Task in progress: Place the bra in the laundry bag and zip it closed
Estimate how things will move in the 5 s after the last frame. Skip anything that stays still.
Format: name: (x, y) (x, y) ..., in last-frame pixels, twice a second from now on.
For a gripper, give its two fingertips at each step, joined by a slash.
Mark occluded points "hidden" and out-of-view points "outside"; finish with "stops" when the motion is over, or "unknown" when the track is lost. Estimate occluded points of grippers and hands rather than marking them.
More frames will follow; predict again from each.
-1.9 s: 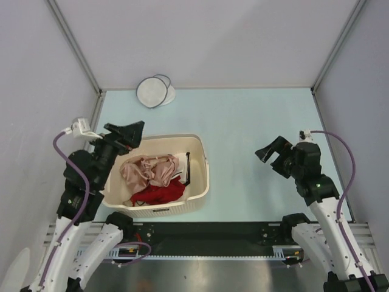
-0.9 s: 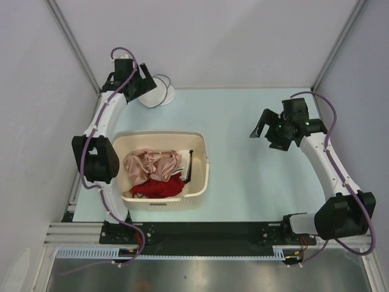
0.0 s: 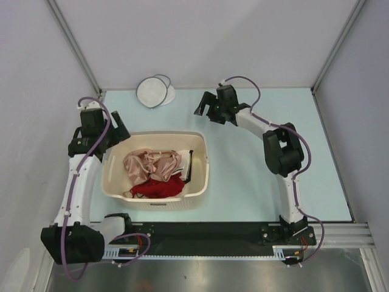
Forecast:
cream plastic basket of clothes: (157, 170) (137, 152) (120, 136) (118, 138) (116, 141) stops
pink satin bra: (153, 165) (132, 150) (113, 137) (112, 140) (112, 143) stops
robot's left gripper: (108, 142)/(126, 133) (100, 164)/(110, 157) (78, 159)/(78, 158) (77, 167)/(77, 166) (65, 136)/(84, 125) (141, 78)/(161, 77) (150, 76)/(170, 75) (160, 67)/(179, 66) (167, 85)/(183, 85) (162, 90)/(176, 85) (160, 96)/(172, 90)
robot's right gripper: (196, 113)/(211, 119) (203, 117)/(218, 124) (214, 121)/(230, 129) (216, 130)/(232, 137) (214, 133)/(230, 140) (219, 129)/(235, 136) (197, 108)/(211, 114) (180, 109)/(193, 115) (206, 111)/(219, 120) (212, 119)/(225, 128) (215, 120)/(227, 130)

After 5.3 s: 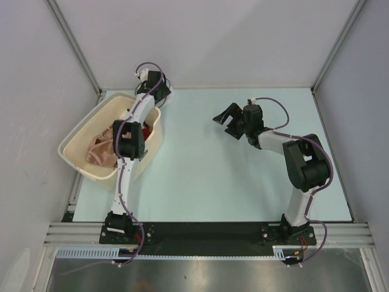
cream plastic basket of clothes: (113, 142) (112, 143) (111, 144) (111, 144) (111, 144) (111, 144) (111, 144) (111, 144) (112, 144) (119, 151) (128, 162)
round white mesh laundry bag: (155, 92) (155, 93) (157, 95) (166, 102) (180, 115) (186, 125) (185, 125) (185, 125) (187, 123) (210, 121) (237, 136)
pink satin bra: (109, 144) (108, 144) (108, 145) (107, 145) (107, 145) (107, 145) (107, 145) (107, 145) (108, 145) (117, 148) (129, 156)
robot's left gripper: (155, 101)/(166, 94) (163, 99)/(163, 99) (166, 105)/(166, 105) (174, 116)/(174, 116) (198, 146)/(198, 146) (177, 117)/(198, 118) (151, 114)/(171, 113) (148, 122)/(166, 123) (159, 124)/(163, 124) (178, 141)/(180, 142) (171, 170)/(173, 171)
robot's right gripper: (215, 119)/(226, 129) (215, 118)/(226, 129) (218, 112)/(230, 122) (221, 106)/(234, 116) (227, 114)/(241, 125) (222, 133)/(237, 138) (205, 135)/(219, 137) (201, 124)/(211, 125) (203, 127)/(203, 127) (234, 115)/(234, 115) (258, 136)/(258, 136)

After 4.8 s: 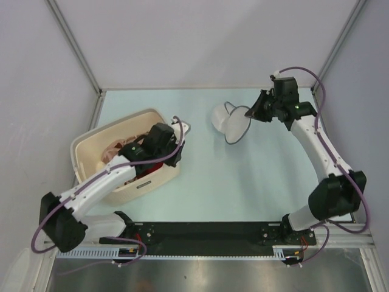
cream plastic basket of clothes: (125, 158) (130, 167) (133, 172) (133, 167) (131, 141) (128, 160) stops
round white mesh laundry bag: (231, 122) (243, 150) (247, 164) (244, 164) (247, 161) (247, 159) (246, 161) (247, 160) (245, 160) stops
pink satin bra: (126, 151) (133, 161) (139, 165) (144, 161) (137, 133) (138, 152) (137, 156) stops
robot's left gripper: (178, 156)/(180, 158) (180, 176)/(182, 178) (182, 171)/(199, 183) (176, 144)/(196, 144) (180, 145)/(181, 145) (178, 149)/(179, 149) (173, 142)/(194, 142) (235, 150)/(249, 167) (242, 160)/(242, 160) (233, 153)/(233, 153) (233, 153)/(233, 153)
robot's right gripper: (247, 115)/(247, 115) (262, 151)/(262, 151) (266, 160)/(266, 160) (259, 158)/(259, 158) (261, 153)/(261, 153) (258, 149)/(258, 149) (255, 150)/(255, 150) (248, 146)/(248, 146) (258, 146)/(274, 160) (264, 161)/(278, 172) (261, 158)/(267, 162)

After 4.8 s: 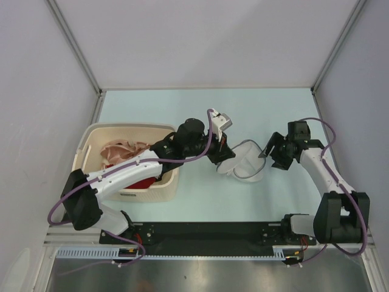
round white mesh laundry bag: (243, 161) (241, 158) (239, 162) (237, 165) (236, 164) (237, 164) (237, 164) (248, 164) (254, 164) stops
pink satin bra: (137, 156) (137, 156) (137, 156) (137, 156) (137, 156) (137, 156) (137, 156) (137, 156) (131, 149) (133, 125) (170, 127)
robot's left gripper: (235, 154)/(235, 154) (229, 148)/(229, 148) (224, 128)/(224, 128) (195, 120)/(210, 119) (135, 145)/(149, 139) (132, 163)/(145, 159) (129, 165)/(141, 163) (135, 164)/(136, 164) (127, 150)/(127, 150) (110, 114)/(110, 114) (147, 95)/(147, 95)
robot's right gripper: (260, 156)/(272, 165) (266, 159)/(266, 159) (274, 177)/(274, 177) (267, 179)/(275, 186) (268, 142)/(288, 153) (256, 138)/(275, 148) (261, 165)/(276, 170) (278, 164)/(281, 165) (286, 159)/(303, 169) (280, 131)/(302, 140) (259, 118)/(281, 125)

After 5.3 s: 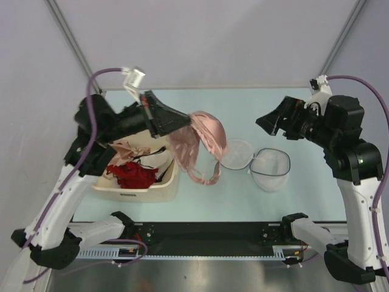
pink satin bra: (199, 144) (215, 154) (215, 165) (209, 184) (207, 190) (207, 192) (208, 193) (208, 193) (208, 192) (207, 187) (202, 181)
robot's left gripper: (193, 118)/(193, 118) (213, 139)/(213, 139) (208, 153)/(208, 153) (207, 171)/(207, 171) (208, 169)/(210, 169) (189, 138)/(202, 142) (199, 153)/(209, 157) (205, 172)/(218, 174) (211, 172)/(214, 173) (207, 169)/(207, 169) (202, 160)/(202, 160)
robot's right gripper: (258, 120)/(277, 122) (243, 157)/(255, 154) (225, 170)/(240, 158) (220, 170)/(234, 152) (216, 172)/(218, 169) (212, 181)/(212, 181) (214, 183)/(216, 183) (219, 183)/(220, 184) (218, 182)/(219, 182) (220, 185)/(221, 184) (211, 187)/(215, 184)

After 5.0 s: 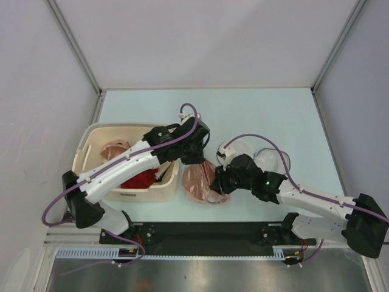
pink satin bra: (202, 181) (206, 170) (204, 163) (203, 160) (208, 160) (205, 170) (215, 190) (217, 194) (206, 189) (203, 171) (202, 155)
robot's left gripper: (202, 160)/(202, 160) (205, 152)/(205, 152) (205, 146)/(205, 146) (206, 140)/(206, 140) (208, 141)/(208, 141) (200, 142)/(215, 144) (204, 152)/(214, 169) (221, 176)/(223, 183) (211, 175)/(211, 175) (204, 155)/(204, 155) (204, 136)/(204, 136)
robot's right gripper: (211, 187)/(215, 184) (218, 185)/(234, 173) (208, 172)/(222, 155) (199, 166)/(214, 151) (198, 162)/(215, 149) (210, 160)/(210, 160) (217, 182)/(217, 182) (218, 187)/(218, 187) (225, 197)/(229, 180) (223, 184)/(233, 178) (225, 160)/(232, 167)

